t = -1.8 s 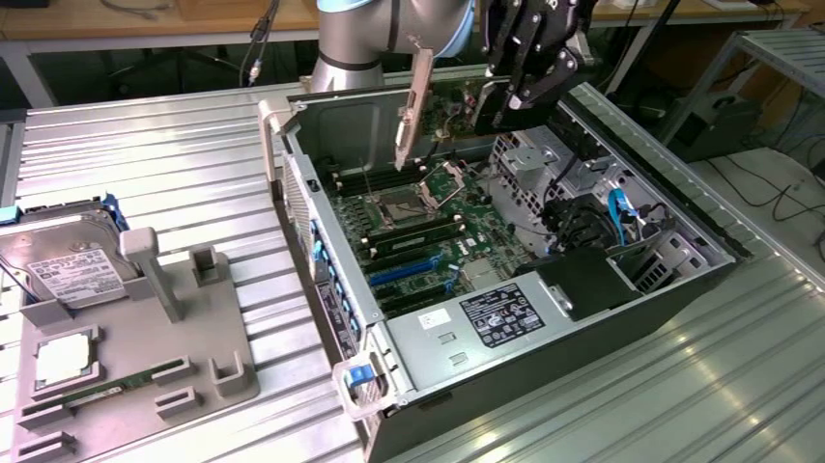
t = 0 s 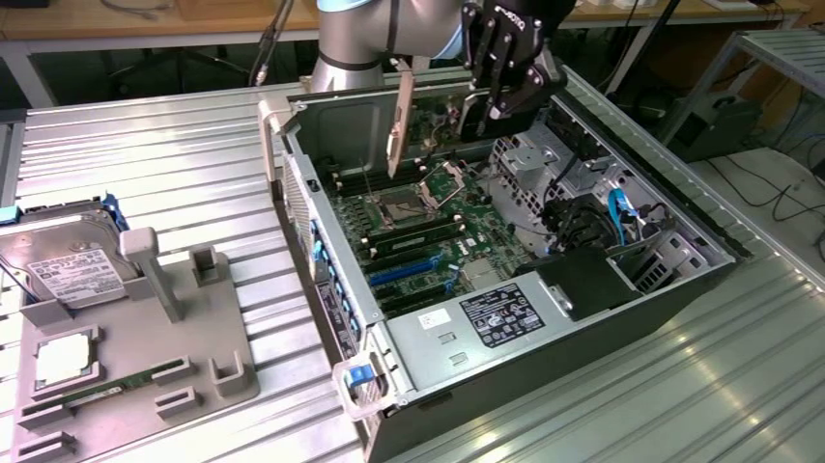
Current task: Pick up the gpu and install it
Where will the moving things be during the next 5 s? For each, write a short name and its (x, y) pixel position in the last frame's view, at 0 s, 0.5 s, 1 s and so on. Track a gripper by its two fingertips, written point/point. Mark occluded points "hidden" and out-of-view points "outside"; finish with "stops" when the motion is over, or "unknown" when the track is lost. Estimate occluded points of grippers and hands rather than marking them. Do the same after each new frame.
graphics card with metal bracket: (464, 117) (463, 121) (463, 124) (461, 128) (460, 132) (459, 135) (459, 138) (458, 141) (458, 144) stops
gripper: (477, 119)/(486, 130) (476, 122)/(485, 133) (475, 125)/(484, 136) (474, 128)/(483, 140) (473, 131)/(482, 143) (472, 134)/(481, 145) (471, 137)/(480, 148) (470, 138)/(479, 150) (470, 141)/(478, 152) stops

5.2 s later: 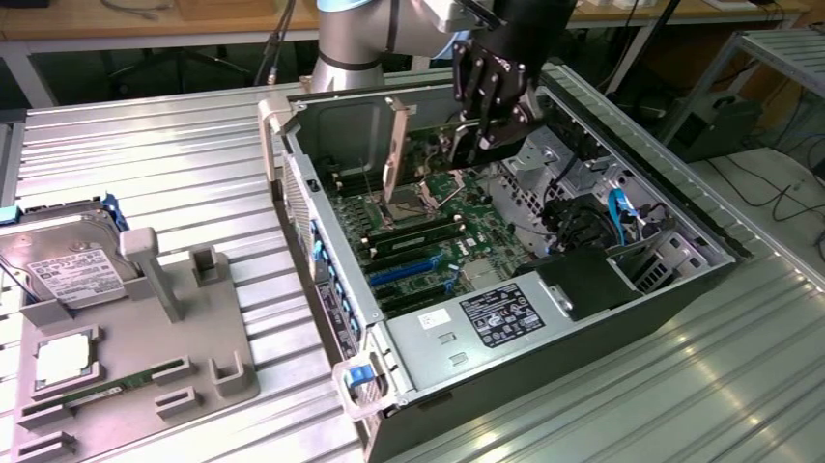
graphics card with metal bracket: (456, 150) (455, 153) (454, 155) (453, 158) (452, 160) (450, 164) (448, 169) (446, 174) (443, 180) (440, 185) (437, 189)
gripper: (468, 146)/(477, 157) (467, 148)/(476, 160) (467, 151)/(475, 162) (466, 153)/(474, 165) (465, 155)/(473, 166) (464, 159)/(472, 170) (461, 166)/(468, 177) (458, 173)/(466, 184) (454, 177)/(462, 189) (451, 183)/(458, 194) (449, 187)/(455, 199)

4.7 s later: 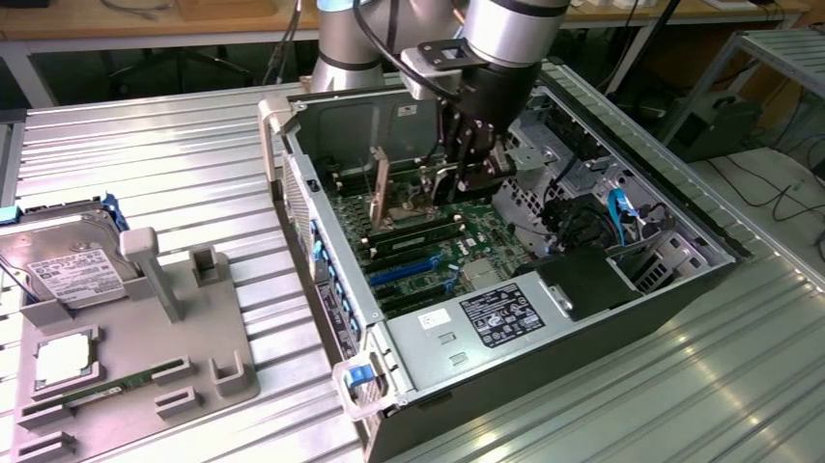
graphics card with metal bracket: (438, 186) (436, 191) (433, 196) (431, 200) (428, 205) (424, 209) (420, 215) (420, 221) (420, 226) stops
gripper: (450, 185)/(457, 196) (447, 189)/(454, 200) (442, 193)/(449, 204) (438, 197)/(444, 209) (437, 199)/(444, 210) (434, 204)/(441, 215) (428, 209)/(435, 220) (427, 215)/(434, 226) (430, 222)/(437, 233) stops

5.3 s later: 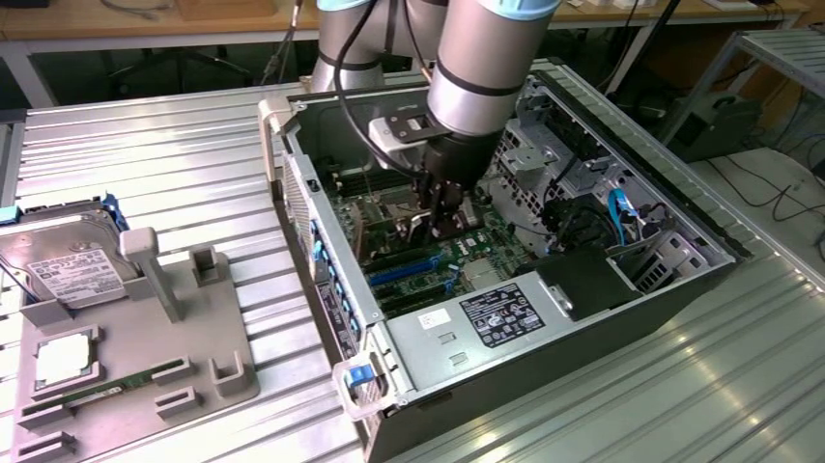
graphics card with metal bracket: (418, 233) (416, 237) (415, 240) (414, 243) (413, 245) (413, 248) (411, 250) (409, 252) stops
gripper: (426, 227)/(433, 239) (426, 231)/(433, 242) (424, 233)/(431, 245) (423, 238)/(429, 249) (422, 241)/(428, 253) (421, 242)/(427, 254) (419, 244)/(425, 255) (418, 246)/(424, 258) (415, 248)/(421, 259) stops

